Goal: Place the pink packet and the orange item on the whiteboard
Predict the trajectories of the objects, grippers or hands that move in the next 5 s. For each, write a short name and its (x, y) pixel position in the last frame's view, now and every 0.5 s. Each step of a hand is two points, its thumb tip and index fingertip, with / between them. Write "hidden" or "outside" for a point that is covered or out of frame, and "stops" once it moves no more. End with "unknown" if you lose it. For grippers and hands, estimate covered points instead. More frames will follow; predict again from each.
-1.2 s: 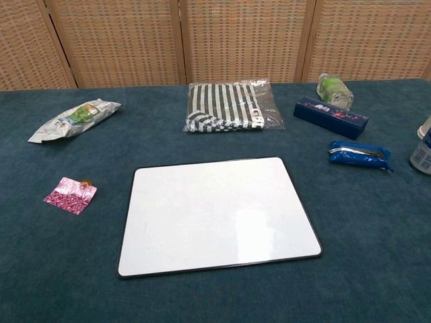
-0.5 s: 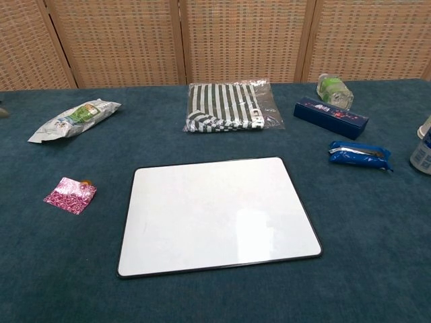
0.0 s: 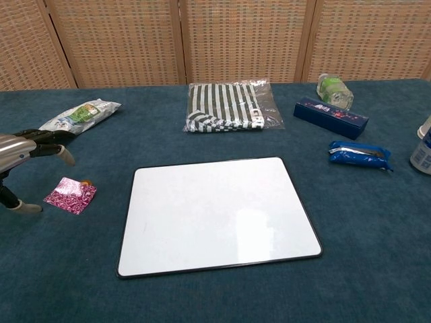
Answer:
pink patterned packet: (70, 196) (70, 196) (70, 196) (70, 196) (71, 195) (63, 186) (91, 171) (156, 173) (191, 195) (197, 200) (197, 200)
silver and black robot hand: (40, 209)/(73, 164) (52, 210)/(79, 166) (58, 209)/(83, 168) (59, 209)/(81, 173) (59, 209)/(76, 180) (51, 201)/(70, 170) (78, 185)/(98, 154) (143, 187)/(163, 158) (167, 193)/(206, 136) (109, 186)/(138, 150) (80, 193)/(102, 167)

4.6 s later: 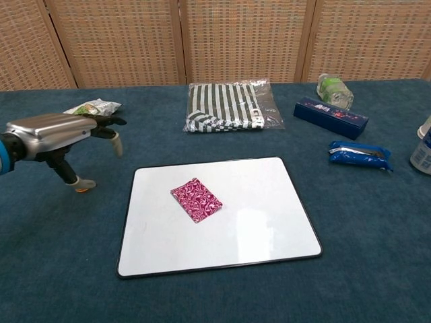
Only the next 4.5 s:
round orange magnet: (84, 186) (84, 186) (84, 186) (83, 185) (91, 178) (138, 164) (197, 187) (201, 194) stops
silver and black robot hand: (94, 184)/(120, 155) (76, 195)/(97, 170) (76, 195)/(95, 175) (77, 194)/(92, 178) (86, 187)/(98, 173) (134, 173)/(146, 158) (193, 196)/(204, 180) (193, 197)/(212, 171) (147, 161)/(172, 108) (15, 53)/(0, 13)

